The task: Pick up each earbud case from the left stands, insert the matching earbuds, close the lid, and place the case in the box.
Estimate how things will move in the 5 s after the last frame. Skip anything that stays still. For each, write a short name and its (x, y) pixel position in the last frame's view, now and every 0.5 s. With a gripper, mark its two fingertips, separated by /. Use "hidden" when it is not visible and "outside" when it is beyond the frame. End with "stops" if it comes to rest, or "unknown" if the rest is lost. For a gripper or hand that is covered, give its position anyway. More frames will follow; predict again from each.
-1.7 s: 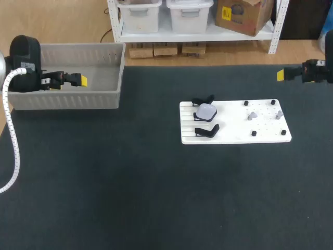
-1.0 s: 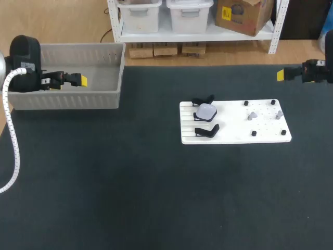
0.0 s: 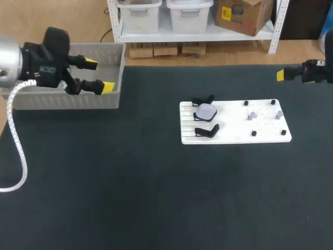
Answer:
robot's left gripper: (97, 67)/(111, 86) (124, 70)/(128, 93) (128, 69)/(129, 91) (151, 79)/(152, 102) (174, 91)/(174, 110) (179, 100)/(177, 119) (186, 102)/(184, 119) (192, 104)/(189, 119) (194, 109)/(193, 120) (196, 109)/(195, 119) (197, 109)/(196, 119)

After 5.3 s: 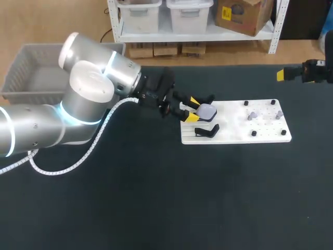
lavender earbud case: (206, 111) (206, 111) (206, 111) (206, 111) (207, 104) (208, 92) (209, 85) (211, 86) stops
robot's left gripper: (198, 108)/(197, 119) (200, 107)/(199, 117) (202, 108)/(201, 117) (204, 109)/(203, 118) (206, 111)/(205, 117) (207, 93)/(206, 99) (212, 82)/(212, 89) (213, 86)/(212, 92) stops
robot's right gripper: (279, 78)/(303, 79) (279, 78)/(303, 79) (279, 78)/(303, 79) (279, 78)/(303, 79) (279, 78)/(303, 79) (279, 78)/(303, 79) (279, 78)/(303, 79) (279, 78)/(303, 79) (279, 78)/(302, 79) (258, 93)/(280, 87) (229, 101)/(252, 94)

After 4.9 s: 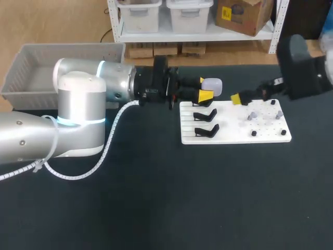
robot's right gripper: (235, 101)/(257, 93) (216, 99)/(238, 93) (212, 95)/(233, 91) (213, 94)/(233, 91) (214, 90)/(235, 88) (217, 74)/(239, 69) (243, 87)/(268, 78) (265, 104)/(294, 92) (266, 113)/(295, 100) (264, 112)/(293, 100) (265, 114)/(295, 102)

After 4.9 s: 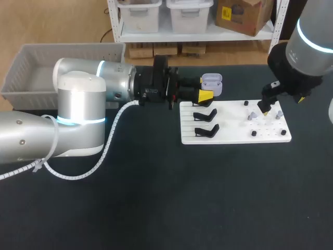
lavender earbud: (280, 114) (280, 114) (280, 114) (280, 114) (280, 114) (280, 114) (280, 114) (284, 109) (287, 105) (277, 100) (266, 96)
robot's right gripper: (266, 113)/(295, 101) (259, 118)/(288, 105) (270, 115)/(288, 107) (275, 117)/(286, 111) (275, 119)/(287, 113) (276, 119)/(285, 114) (277, 118)/(285, 114) (279, 113)/(284, 111) (284, 106)/(290, 105) (285, 103)/(292, 102) (263, 97)/(270, 97)

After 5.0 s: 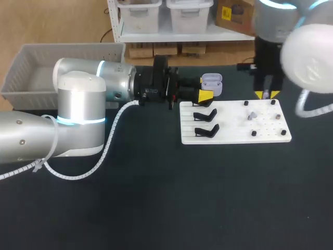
lavender earbud case: (212, 85) (212, 85) (213, 87) (219, 92) (221, 93) stops
lavender earbud: (266, 96) (256, 92) (245, 90) (238, 89) (235, 86) (226, 86) (220, 88) (219, 89) (220, 89) (222, 90) (223, 92)
robot's left gripper: (213, 87)/(213, 93) (213, 87)/(213, 93) (213, 89)/(213, 96) (219, 94)/(219, 101) (222, 95)/(222, 102) stops
robot's right gripper: (263, 97)/(270, 97) (251, 91)/(258, 91) (246, 90)/(253, 90) (237, 90)/(244, 91) (234, 87)/(240, 88) (231, 88)/(237, 90) (222, 88)/(226, 91) (220, 89)/(224, 92) (222, 89)/(226, 92) (224, 89)/(228, 92) (224, 91)/(228, 94)

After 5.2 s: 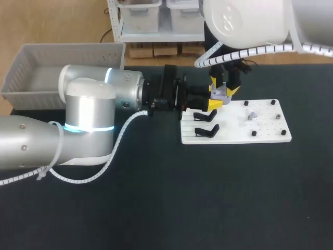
robot's right gripper: (220, 89)/(230, 96) (232, 88)/(245, 95) (270, 94)/(282, 100) (277, 109)/(287, 114) (266, 105)/(298, 120) (266, 97)/(299, 111) (256, 103)/(287, 114) (254, 107)/(267, 111) (250, 112)/(262, 116) (249, 115)/(260, 119) (249, 116)/(260, 120)

